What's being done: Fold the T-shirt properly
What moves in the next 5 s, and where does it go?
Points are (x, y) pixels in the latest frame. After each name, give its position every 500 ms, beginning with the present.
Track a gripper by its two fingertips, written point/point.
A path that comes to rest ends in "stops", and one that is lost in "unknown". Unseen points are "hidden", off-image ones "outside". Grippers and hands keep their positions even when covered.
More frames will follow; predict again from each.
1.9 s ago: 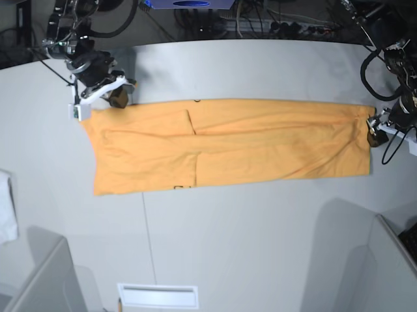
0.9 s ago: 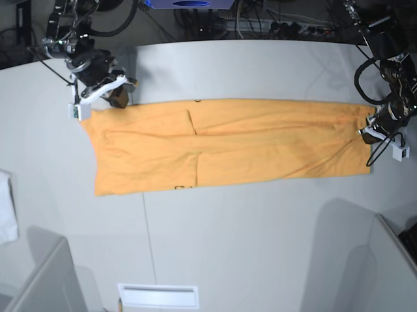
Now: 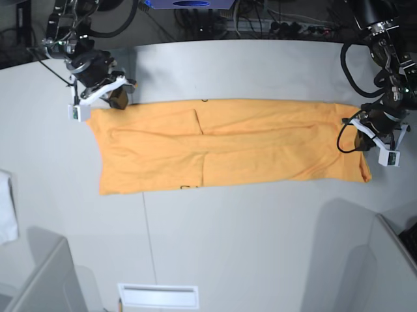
orange T-shirt: (228, 145) (214, 145) (203, 144) (198, 144) stops
robot's left gripper: (358, 149)/(356, 148) (298, 147)/(296, 147) (251, 152)/(249, 151) (227, 154)/(226, 153) (216, 149)/(214, 148) (215, 149)/(213, 148) (214, 151)/(188, 140) (181, 146)/(157, 131) (280, 158)/(280, 158) (281, 139)/(281, 139) (351, 131)/(351, 131)
robot's right gripper: (120, 111)/(120, 111) (119, 112)/(119, 112) (118, 121)/(118, 121) (117, 122)/(117, 122) (117, 124)/(117, 124) (117, 124)/(117, 124) (117, 124)/(117, 124) (101, 133)/(101, 133) (99, 143)/(98, 143) (89, 166)/(79, 154) (93, 165)/(81, 156)

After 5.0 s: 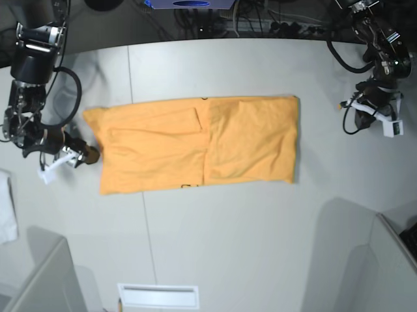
orange T-shirt: (195, 144) (196, 144) (197, 144) (194, 146) (191, 148) (193, 150) (211, 146) (220, 145) (224, 144) stops
robot's left gripper: (357, 129)/(357, 129) (383, 108)/(383, 108) (383, 108)/(383, 108) (339, 122)/(339, 122) (276, 143)/(275, 143) (258, 148)/(258, 148) (271, 137)/(271, 137) (275, 131)/(275, 131) (280, 126)/(280, 126) (336, 110)/(336, 110) (372, 107)/(372, 107)
robot's right gripper: (93, 162)/(81, 153) (126, 155)/(113, 151) (127, 154)/(123, 151) (114, 158)/(113, 158) (105, 174)/(104, 173) (140, 181)/(139, 181) (188, 171)/(186, 171) (215, 169)/(214, 169) (229, 160)/(227, 160) (234, 157)/(221, 158) (266, 157)/(235, 160)

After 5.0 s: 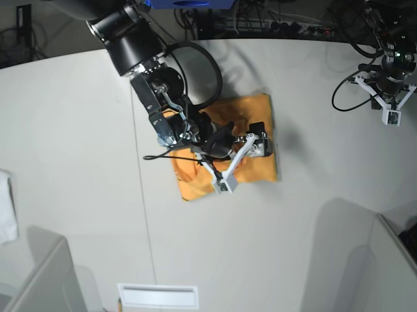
orange T-shirt: (225, 144) (227, 144) (235, 140) (236, 140) (235, 140) (235, 140) (237, 138) (237, 139) stops
robot's left gripper: (372, 107)/(372, 107) (371, 111)/(371, 111) (355, 110)/(355, 110) (304, 146)/(304, 146) (287, 164)/(286, 164) (311, 158)/(311, 158) (352, 128)/(352, 128) (299, 141)/(299, 141) (285, 160)/(285, 160) (330, 153)/(330, 153) (355, 137)/(355, 137)
robot's right gripper: (266, 157)/(235, 160) (282, 149)/(252, 156) (298, 137)/(268, 149) (299, 142)/(269, 155) (300, 139)/(270, 152) (322, 144)/(292, 163) (232, 183)/(231, 183) (221, 163)/(221, 163) (231, 180)/(231, 180) (271, 176)/(271, 176) (260, 182)/(260, 182)

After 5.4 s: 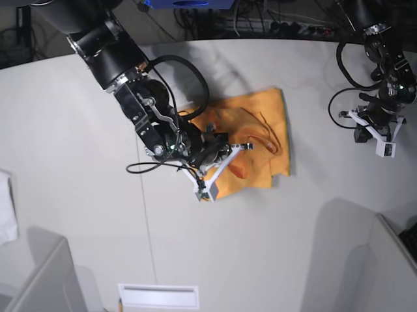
robot's left gripper: (355, 141)/(355, 141) (356, 139)/(356, 138) (356, 140)/(356, 140) (355, 142)/(355, 142) (356, 141)/(355, 141) (368, 139)/(368, 139) (368, 136)/(368, 136) (346, 125)/(346, 125) (328, 134)/(302, 130) (301, 137)/(275, 137) (277, 140)/(257, 140)
robot's right gripper: (229, 162)/(229, 162) (239, 155)/(239, 155) (266, 170)/(266, 170) (294, 198)/(294, 198) (232, 156)/(232, 156) (227, 136)/(227, 136) (267, 111)/(267, 111) (241, 130)/(241, 130) (174, 112)/(173, 112) (175, 109)/(175, 109) (162, 115)/(162, 115)

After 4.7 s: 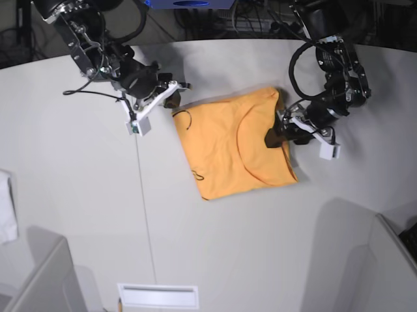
orange T-shirt: (236, 143) (239, 140) (230, 134) (205, 115) (197, 111) (189, 106) (184, 104) (179, 105) (178, 109) (177, 111) (176, 115)
robot's left gripper: (293, 143)/(267, 144) (268, 134)/(258, 133) (255, 134)/(252, 132) (230, 129)/(228, 124) (212, 130)/(214, 125) (193, 133)/(195, 128) (180, 131)/(182, 127) (181, 141)/(183, 136) (176, 141)/(178, 136) (161, 167)/(173, 141) (185, 247)/(179, 211)
robot's right gripper: (176, 109)/(176, 109) (144, 110)/(144, 110) (109, 103)/(109, 103) (89, 92)/(89, 92) (93, 78)/(93, 78) (94, 84)/(94, 84) (94, 86)/(93, 85) (94, 85)/(93, 85) (94, 85)/(94, 85) (94, 85)/(94, 85) (86, 96)/(86, 96)

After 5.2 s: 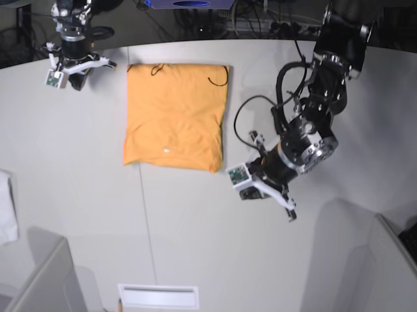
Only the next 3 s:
robot's left gripper: (241, 198)/(241, 198) (286, 86)/(286, 86) (304, 6)/(304, 6) outside outside (268, 1)/(268, 1) (264, 18)/(264, 18)
robot's right gripper: (78, 92)/(78, 92) (82, 57)/(82, 57) outside outside outside (133, 7)/(133, 7) (150, 10)/(150, 10)

